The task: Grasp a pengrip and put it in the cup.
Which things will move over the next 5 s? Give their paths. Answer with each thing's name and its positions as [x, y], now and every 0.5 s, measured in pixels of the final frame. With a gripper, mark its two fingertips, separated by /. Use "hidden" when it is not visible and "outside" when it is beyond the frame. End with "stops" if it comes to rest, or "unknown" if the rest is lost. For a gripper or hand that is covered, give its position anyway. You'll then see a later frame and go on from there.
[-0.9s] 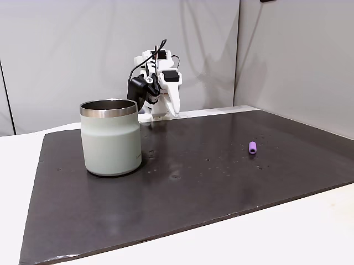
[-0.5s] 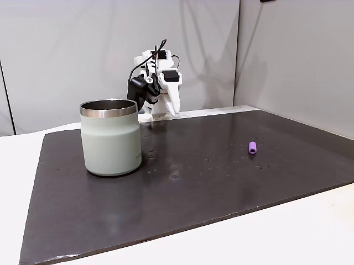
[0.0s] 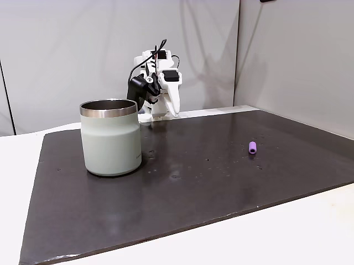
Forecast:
purple pen grip: [252, 147] [252, 147] [252, 147] [252, 147] [252, 147] [252, 147] [252, 147] [252, 147] [252, 147] [247, 147] [235, 111]
white robot gripper: [178, 114]/[176, 116] [200, 92]/[198, 96] [222, 85]/[216, 90] [240, 98]/[228, 102] [259, 110]/[241, 115] [260, 120]/[241, 122] [261, 131]/[241, 131] [261, 144]/[241, 142] [262, 150]/[242, 148] [252, 149]/[242, 147] [242, 113]/[231, 112]

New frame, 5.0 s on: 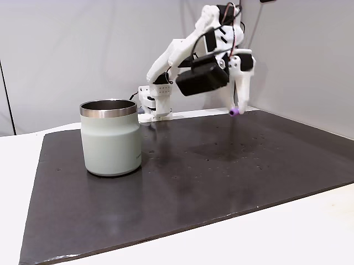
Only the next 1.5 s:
purple pen grip: [235, 111] [189, 102] [143, 92] [97, 83]
white robot gripper: [242, 113]/[231, 112] [193, 104]/[187, 102] [145, 94]/[143, 92] [97, 84]/[98, 82]

